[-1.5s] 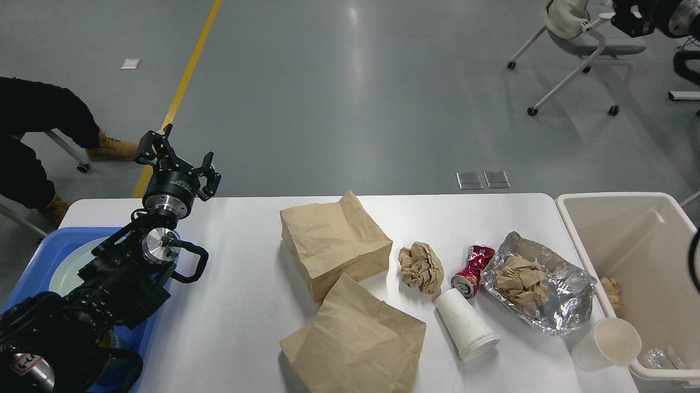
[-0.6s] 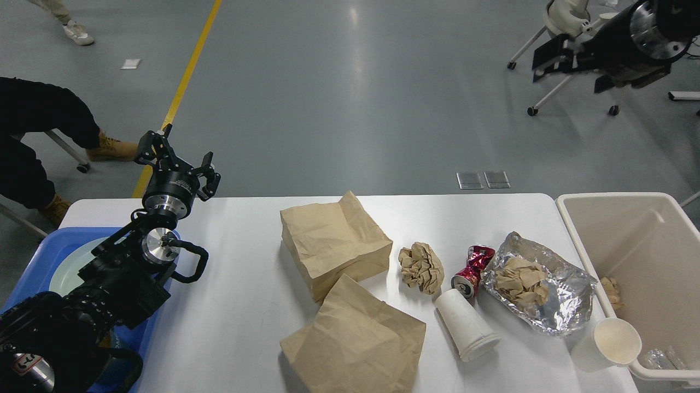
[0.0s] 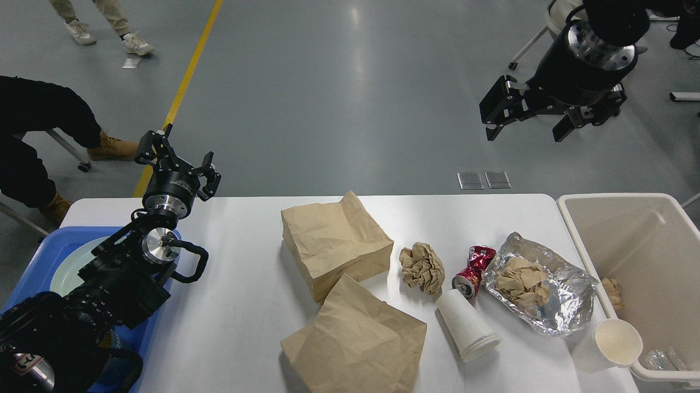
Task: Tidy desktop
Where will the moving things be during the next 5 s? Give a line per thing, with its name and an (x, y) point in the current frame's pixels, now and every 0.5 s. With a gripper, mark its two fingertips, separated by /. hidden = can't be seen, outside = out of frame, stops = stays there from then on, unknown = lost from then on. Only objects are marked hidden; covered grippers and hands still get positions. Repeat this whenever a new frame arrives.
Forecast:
robot's right gripper: (490, 131)/(552, 130) (499, 114)/(564, 110) (521, 101)/(591, 90) (522, 112)/(588, 108) (388, 162)/(438, 164) (357, 217)/(400, 218) (371, 225)/(409, 234) (342, 236)/(380, 246) (339, 234)/(377, 245) (368, 237)/(404, 248) (362, 236)/(396, 247)

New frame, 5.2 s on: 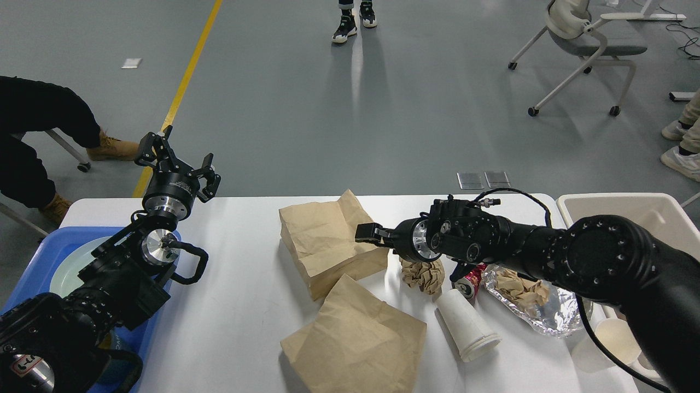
brown paper bag: (332, 243) (326, 247) (349, 230) (395, 178) (476, 114) (567, 85) hidden (681, 303) (669, 312) (648, 318) (645, 319)
brown paper bag: (355, 343) (355, 343) (372, 345) (382, 347) stops
robot's right gripper: (364, 241)/(379, 245) (367, 247)/(367, 247) (372, 215)/(372, 215) (420, 148)/(420, 148) (518, 54)/(518, 54) outside outside outside outside (662, 292)/outside outside

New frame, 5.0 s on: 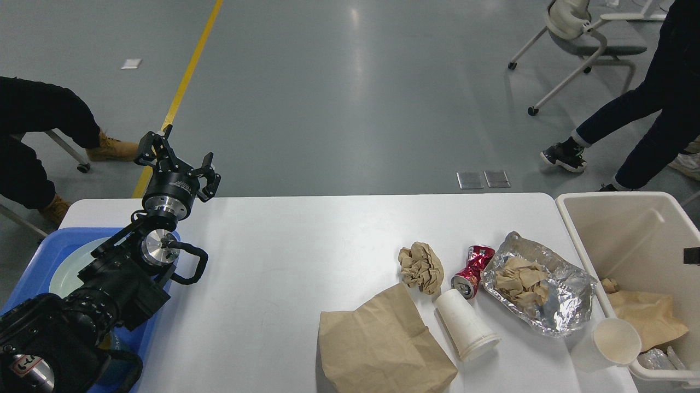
brown paper bag: (384, 347) (384, 347) (384, 347) (384, 347) (384, 347) (384, 347) (384, 347) (383, 348) (409, 347) (445, 273) (497, 145)
robot's right gripper: outside (672, 116)/outside (549, 96)/(613, 87) (485, 270)/(537, 258) (436, 301)/(482, 302) (403, 336)/(446, 343) (415, 342)/(447, 350) (431, 367)/(431, 367) (448, 364)/(448, 364) (476, 281)/(476, 281) (548, 139)/(548, 139)

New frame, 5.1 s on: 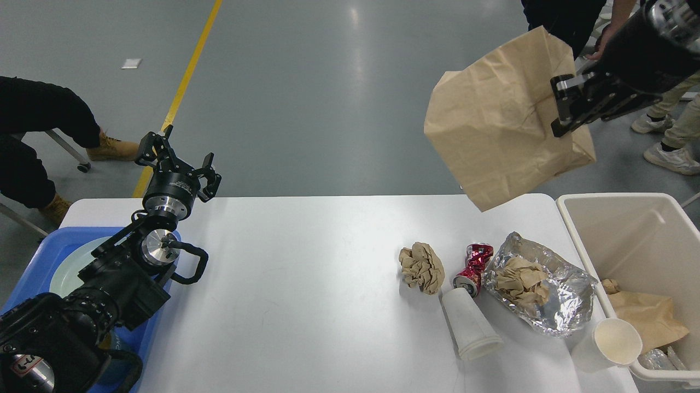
brown paper bag: (507, 118) (662, 90) (691, 208) (674, 275) (657, 299) (644, 305) (636, 310) (637, 313) stops
robot's right gripper: (556, 123)/(556, 123) outside outside outside outside (678, 325)/(684, 324) (642, 319)/(682, 316) (680, 261)/outside (656, 179)/outside (537, 105)/(603, 88) (611, 217)/(676, 204)

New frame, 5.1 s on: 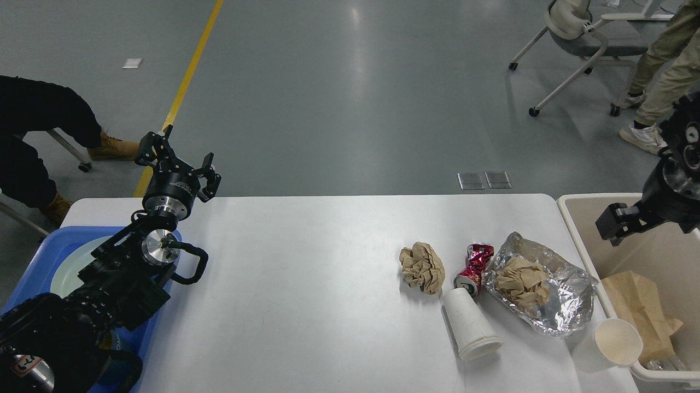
white paper cup: (607, 345) (607, 345) (607, 345) (607, 345) (613, 349) (632, 342) (658, 325) (677, 215) (682, 167) (686, 147) (688, 274)
robot's right gripper: (612, 238)/(676, 225) (643, 311)/outside (638, 334)/outside (625, 341)/(684, 349) (638, 357)/(658, 360) (634, 365)/(634, 365) (666, 343)/(666, 343) outside (662, 129)/(662, 129) outside outside

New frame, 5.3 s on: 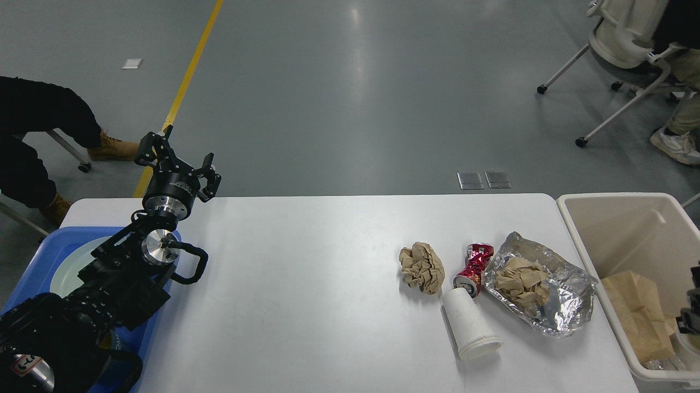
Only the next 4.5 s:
white paper cup: (689, 349) (661, 344) (660, 351) hidden hidden hidden hidden hidden hidden hidden
robot's right gripper: outside (679, 336)/(679, 336) (651, 343)/(689, 343) (688, 282)/outside (654, 189)/outside (515, 120)/(579, 105) (561, 183)/(624, 173) (556, 280)/(606, 281) (569, 303)/(618, 307) (589, 327)/(589, 327)

